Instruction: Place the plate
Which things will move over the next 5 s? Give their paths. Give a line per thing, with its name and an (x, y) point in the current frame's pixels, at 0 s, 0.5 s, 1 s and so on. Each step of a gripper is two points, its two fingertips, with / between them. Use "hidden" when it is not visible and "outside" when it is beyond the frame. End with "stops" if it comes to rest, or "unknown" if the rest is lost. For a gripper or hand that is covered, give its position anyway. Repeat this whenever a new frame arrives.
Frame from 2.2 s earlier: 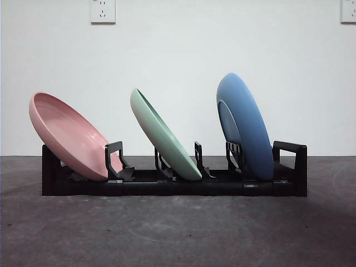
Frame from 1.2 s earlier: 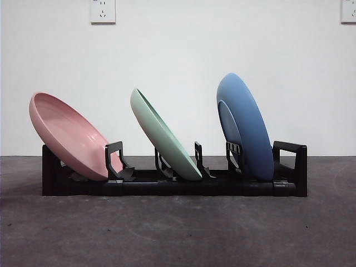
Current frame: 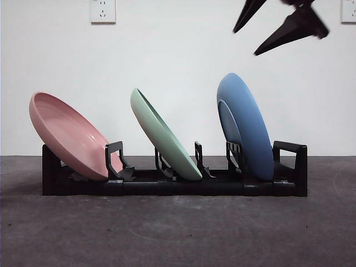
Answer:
blue plate: (245, 126) (245, 126) (247, 104) (263, 20) (265, 41) (229, 124) (184, 192) (182, 216) (182, 220) stops
left gripper: outside outside outside outside outside outside outside outside outside (29, 89)/(59, 82) (37, 102)/(46, 102)
right gripper: (234, 32)/(255, 55) (222, 71)/(236, 81) (222, 80)/(228, 81) outside outside (203, 96)/(212, 89) (168, 200)/(173, 189) (162, 233)/(168, 219) outside outside outside

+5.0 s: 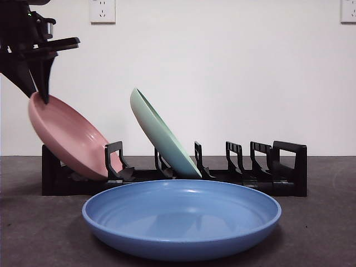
pink plate: (76, 136) (60, 86) (41, 54) (37, 96) (85, 170) (155, 202) (179, 207) stops
left gripper: (38, 103)/(47, 103) (17, 61)/(24, 62) outside outside outside (67, 183)/(82, 182) (70, 173)/(95, 165) (0, 106)/(12, 100) outside outside outside
right gripper: outside outside outside outside outside outside outside outside (200, 15)/(226, 39) (128, 64)/(149, 81) (125, 95)/(133, 97)

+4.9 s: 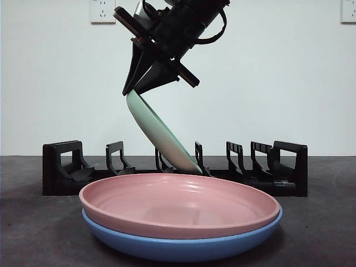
green plate: (164, 133) (169, 73) (213, 12) (270, 26) (234, 93) (173, 163) (173, 192) (181, 199) stops
right gripper: (124, 95)/(133, 96) outside outside outside outside (193, 167)/(194, 152) (180, 205)/(180, 190) (205, 183)/(206, 170) (274, 76)/(287, 76) (349, 41)/(355, 46) outside

